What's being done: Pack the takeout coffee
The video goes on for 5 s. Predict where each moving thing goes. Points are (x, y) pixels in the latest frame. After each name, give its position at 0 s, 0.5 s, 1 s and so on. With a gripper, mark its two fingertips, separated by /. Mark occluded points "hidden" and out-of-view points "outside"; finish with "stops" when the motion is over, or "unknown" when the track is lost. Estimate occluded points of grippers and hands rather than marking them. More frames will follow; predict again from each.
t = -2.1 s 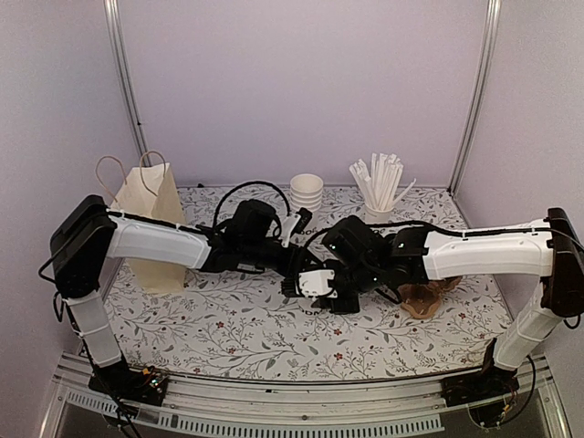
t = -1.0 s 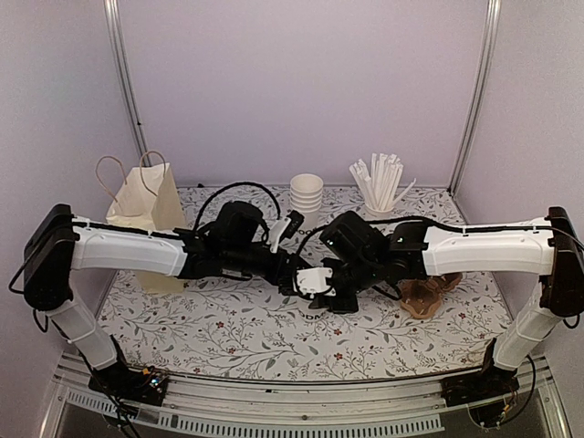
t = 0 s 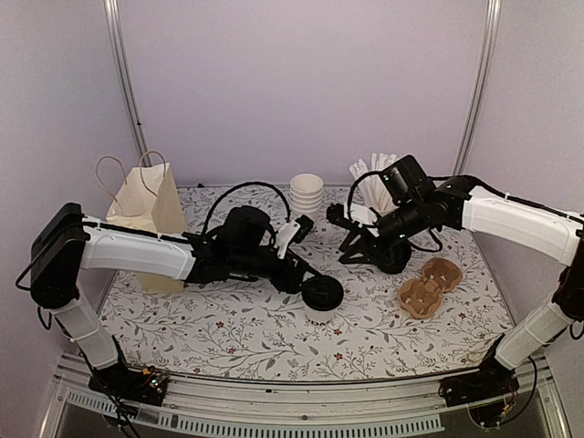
white paper cup: (321, 303) (319, 303) (319, 304) (318, 307) (318, 305) (317, 298) (316, 291) (317, 289) (318, 295) stops
black cup lid: (322, 292) (320, 292) (320, 293) (319, 296) (319, 294) (318, 287) (317, 280) (317, 278) (319, 283) stops
robot's left gripper: (308, 267)/(322, 279) (300, 257)/(319, 269) (302, 283)/(321, 291) (310, 266)/(327, 277) (291, 280)/(312, 290) (299, 274)/(318, 284) (299, 259)/(318, 271) (286, 272)/(307, 275) (296, 263)/(314, 266) (288, 261)/(306, 264) (288, 288)/(300, 285)
robot's right gripper: (341, 261)/(341, 251) (335, 280)/(335, 268) (335, 291)/(333, 279) (344, 301)/(342, 290) (343, 294)/(342, 279) (344, 305)/(342, 292) (351, 304)/(349, 291) (329, 274)/(329, 258) (333, 283)/(332, 269) (344, 286)/(343, 272) (343, 271)/(346, 264)

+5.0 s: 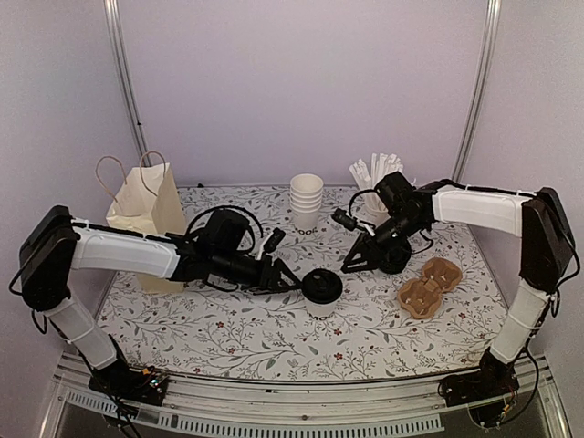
robot's left gripper: (288, 288)/(300, 285) (294, 294)/(304, 291) (298, 294)/(308, 290) (301, 299)/(310, 295) (298, 300)/(308, 297) (298, 291)/(310, 292) (297, 281)/(309, 284) (308, 272)/(312, 274) (313, 269)/(319, 273) (320, 264)/(329, 268) (292, 240)/(309, 248)
robot's right gripper: (343, 271)/(346, 264) (340, 276)/(343, 270) (338, 283)/(339, 279) (337, 282)/(338, 280) (337, 281)/(338, 280) (338, 281)/(339, 279) (339, 279)/(340, 277) (339, 280)/(341, 277) (341, 283)/(343, 278) (341, 289)/(343, 280) (343, 274)/(345, 258)

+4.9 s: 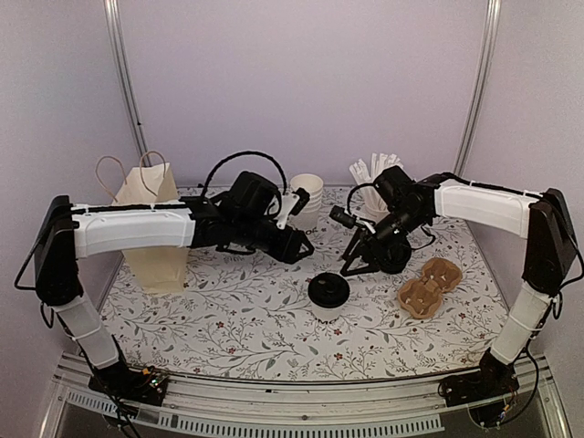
white paper cup: (328, 301) (328, 301) (327, 301) (342, 278) (400, 227) (432, 232) (444, 236) stops
black cup lid: (328, 289) (328, 289) (327, 291) (343, 267) (408, 213) (438, 218) (448, 224) stops
robot's left gripper: (295, 243)/(311, 250) (258, 211)/(274, 213) (259, 216)/(274, 218) (260, 217)/(275, 219) (261, 217)/(276, 219) (262, 218)/(277, 220) (263, 218)/(277, 220) (265, 216)/(279, 218) (281, 178)/(292, 179) (308, 180)/(317, 185) (314, 190)/(322, 197)
robot's right gripper: (342, 274)/(345, 259) (329, 296)/(328, 269) (326, 302)/(325, 275) (337, 283)/(338, 258) (417, 211)/(428, 195) (446, 217)/(461, 205) (441, 223)/(456, 216) (438, 224)/(456, 217) (440, 212)/(459, 205) (435, 217)/(451, 207) (434, 217)/(449, 207)

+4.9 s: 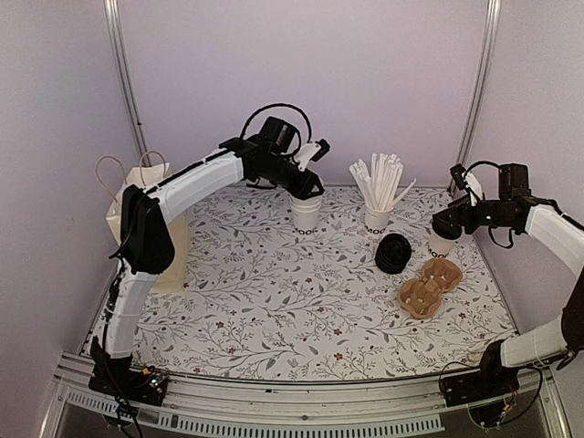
white paper cup: (307, 193) (307, 193) (306, 194) (304, 194) (300, 193) (296, 189) (292, 185) (290, 182) (288, 179) (304, 206) (321, 235)
stack of white paper cups: (306, 206) (306, 206) (305, 207) (304, 207) (300, 208) (294, 202) (291, 202) (292, 206) (293, 211) hidden hidden
robot's left gripper: (313, 187)/(322, 193) (314, 187)/(321, 193) (314, 189)/(320, 194) (315, 190)/(318, 193) (312, 189)/(312, 189) (310, 181)/(310, 182) (310, 184)/(310, 185) (302, 173)/(302, 173) (299, 169)/(300, 169) (304, 168)/(304, 168) (329, 155)/(329, 155)

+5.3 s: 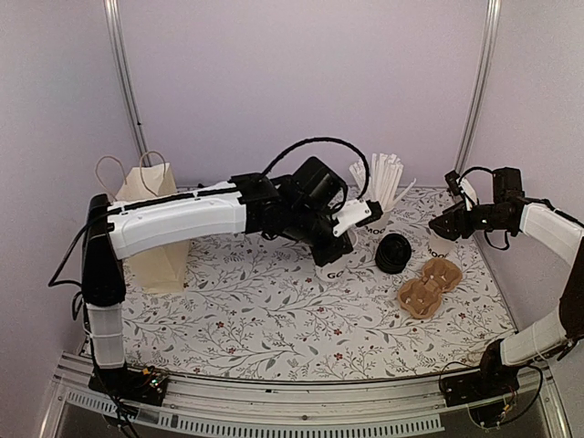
white paper cup: (333, 255) (327, 271) (328, 282) (337, 290) stops
black cup lid: (394, 248) (394, 248) (394, 248) (394, 248) (394, 248) (394, 248) (394, 248) (394, 248) (396, 245) (401, 237) (393, 218)
robot's left gripper: (348, 248)/(348, 248) (334, 281)/(334, 281) (338, 273)/(339, 274) (340, 273)/(345, 283) (347, 269)/(352, 280) (343, 252)/(350, 263) (341, 250)/(349, 261) (341, 249)/(350, 260) (339, 252)/(348, 263) (336, 247)/(346, 259) (330, 204)/(349, 237)
robot's right gripper: (431, 224)/(445, 214) (430, 226)/(443, 216) (429, 227)/(442, 218) (427, 231)/(438, 222) (417, 238)/(427, 228) (406, 244)/(414, 236) (403, 241)/(409, 235) (403, 243)/(406, 239) (404, 241)/(405, 240) (409, 229)/(410, 228) (390, 200)/(390, 199)

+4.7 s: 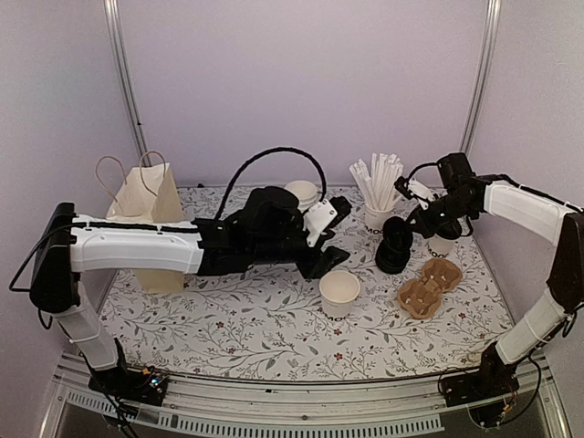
black cup lid: (398, 235) (390, 210) (384, 211) (383, 212) (383, 213) (382, 214) (376, 214) (369, 220) (350, 254) (339, 270) (338, 275)
robot's left gripper: (332, 234)/(347, 255) (333, 199)/(351, 235) (349, 193)/(366, 235) (361, 194)/(378, 236) (367, 199)/(383, 238) (371, 197)/(386, 232) (371, 201)/(385, 231) (358, 204)/(370, 235) (341, 245)/(348, 273) (331, 257)/(336, 285) (331, 260)/(336, 287)
robot's right gripper: (404, 226)/(405, 225) (387, 197)/(387, 197) (378, 205)/(378, 205) (377, 207)/(376, 206) (377, 208)/(376, 207) (376, 209)/(375, 208) (380, 215)/(373, 208) (393, 237)/(391, 226) (390, 259)/(389, 249) (387, 263)/(387, 252) (385, 267)/(384, 257)

